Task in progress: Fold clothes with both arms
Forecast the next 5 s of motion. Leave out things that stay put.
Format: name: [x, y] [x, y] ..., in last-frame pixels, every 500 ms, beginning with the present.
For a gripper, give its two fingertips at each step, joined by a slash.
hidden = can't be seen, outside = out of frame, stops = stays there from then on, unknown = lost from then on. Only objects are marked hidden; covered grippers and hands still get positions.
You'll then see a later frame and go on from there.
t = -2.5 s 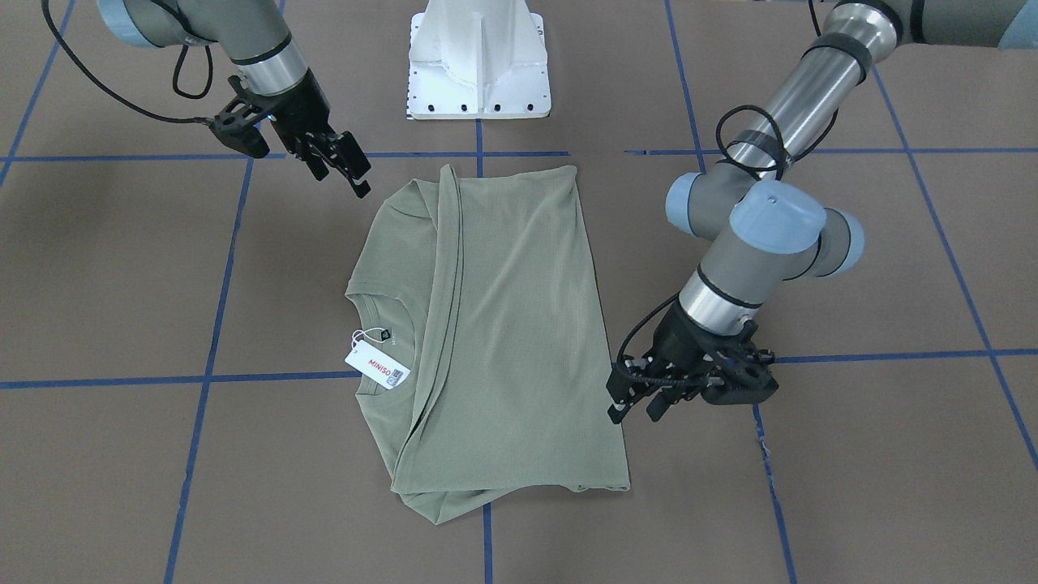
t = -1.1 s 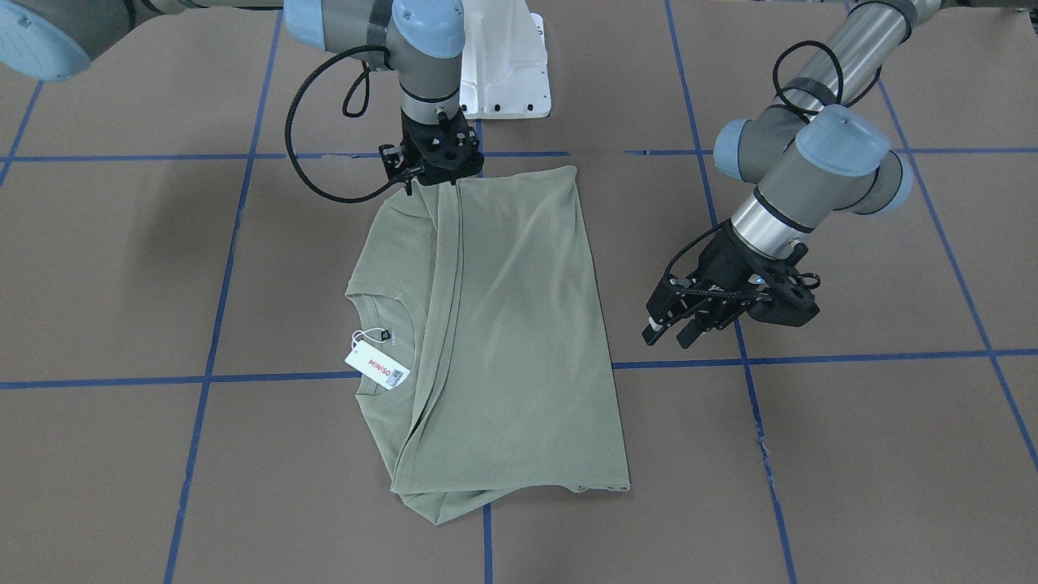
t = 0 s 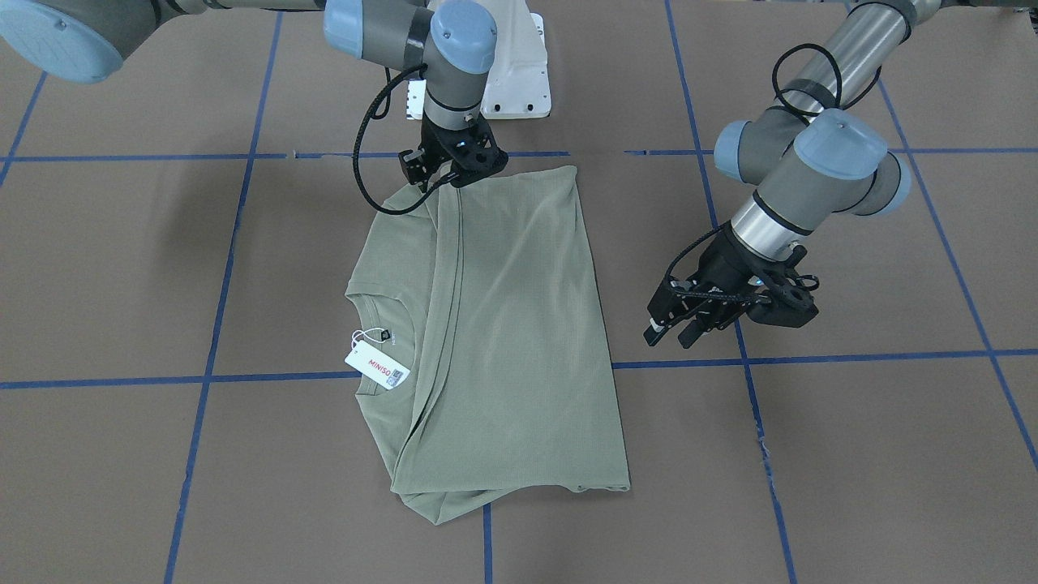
robot's right gripper: [454, 179]/[424, 191] [457, 176]/[429, 187] [456, 174]/[432, 184] [448, 177]/[439, 181] [437, 180]/[436, 180] [398, 175]/[398, 175] [373, 171]/[373, 171] [378, 172]/[359, 177] [410, 184]/[356, 177] [400, 208]/[356, 189] [397, 214]/[364, 194]

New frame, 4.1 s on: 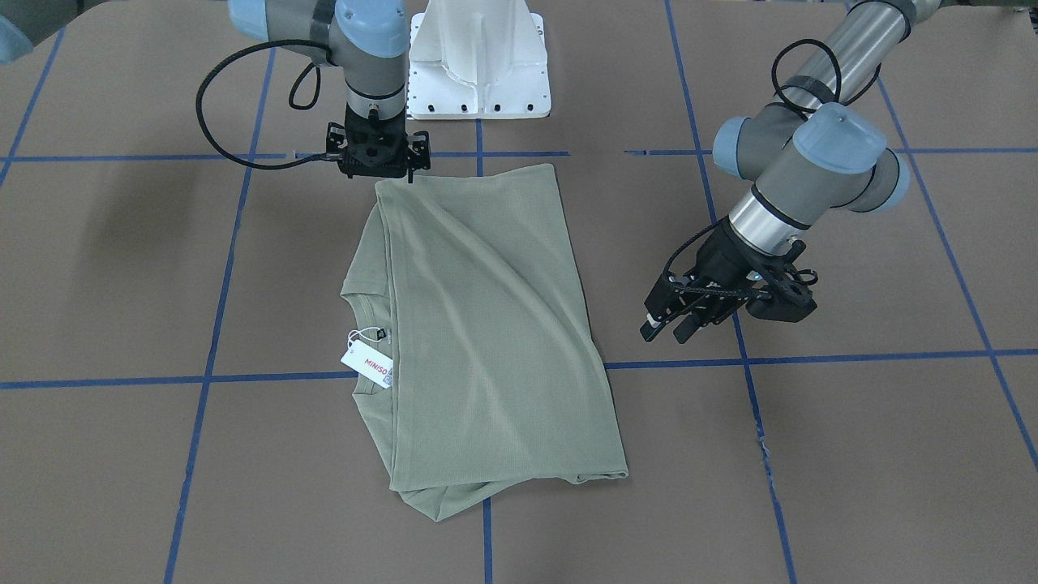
robot's left gripper: [676, 341]/[644, 339] [674, 342]/[643, 339] [673, 342]/[642, 339] [673, 342]/[642, 339] [674, 341]/[643, 338] [674, 339]/[643, 337] [633, 289]/[607, 292] [587, 192]/[562, 197] [561, 168]/[537, 174] [552, 169]/[530, 175] [542, 173]/[536, 174]
robot's right gripper: [410, 190]/[358, 180] [397, 212]/[356, 192] [400, 213]/[367, 193] [400, 211]/[370, 193] [395, 208]/[381, 199] [392, 201]/[390, 200] [388, 191]/[386, 189] stops

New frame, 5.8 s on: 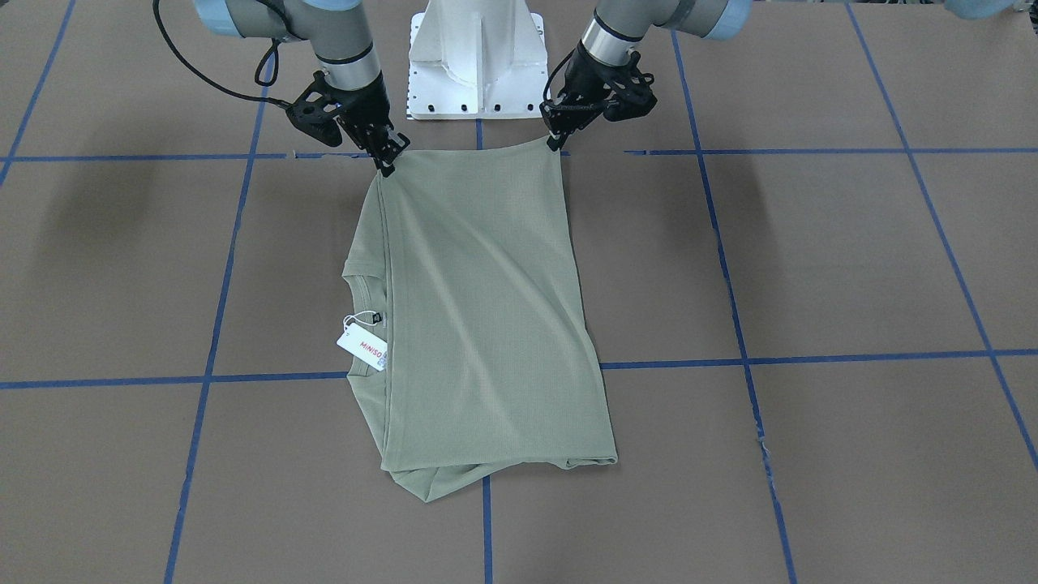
olive green shirt: [475, 321] [474, 293] [474, 309] [474, 330] [474, 351] [470, 355] stops
robot's left gripper: [552, 151]/[551, 151] [559, 135]/[558, 136] [551, 134]/[550, 134] [565, 234]/[564, 234] [589, 338]/[588, 339] [601, 403]/[598, 404] [663, 458]/[633, 465] [719, 422]/[689, 424] [764, 362]/[735, 358] [794, 353]/[765, 348] [795, 352]/[766, 347]
robot's right gripper: [389, 175]/[387, 174] [402, 144]/[400, 143] [388, 155]/[386, 154] [376, 237]/[374, 236] [372, 343]/[370, 341] [369, 407]/[364, 403] [318, 476]/[268, 458] [258, 480]/[197, 461] [372, 389]/[330, 379] [446, 357]/[446, 357] [464, 362]/[464, 362]

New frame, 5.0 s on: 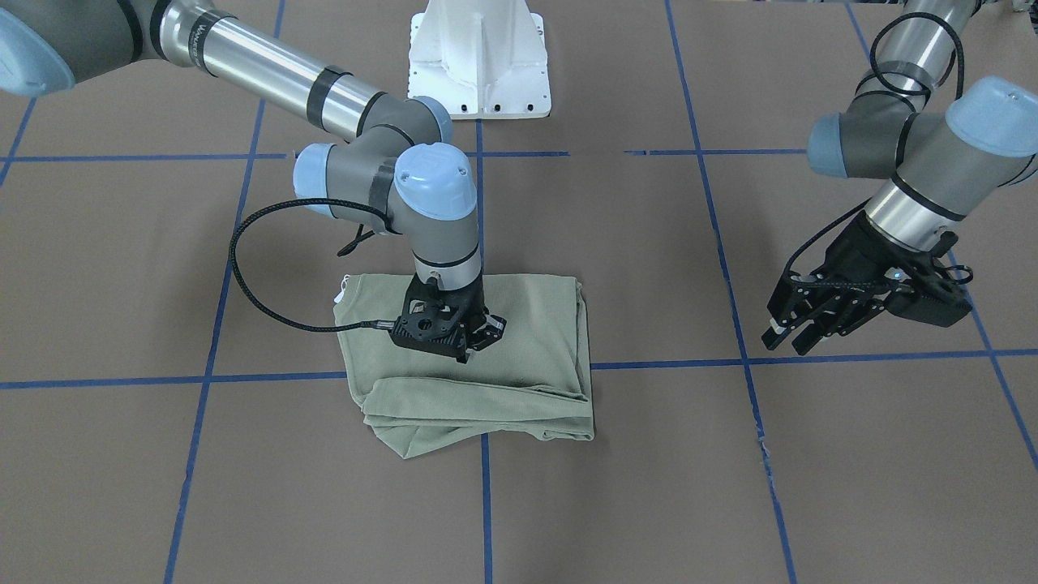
robot's left gripper: [795, 352]/[766, 347] [796, 350]/[768, 346] [798, 349]/[769, 344] [814, 346]/[785, 340] [951, 341]/[916, 332] outside outside outside outside outside outside
robot's right gripper: [463, 361]/[463, 361] [459, 402]/[459, 402] [414, 495]/[414, 495] [329, 505]/[329, 505] [94, 438]/[81, 438] outside outside outside outside outside outside

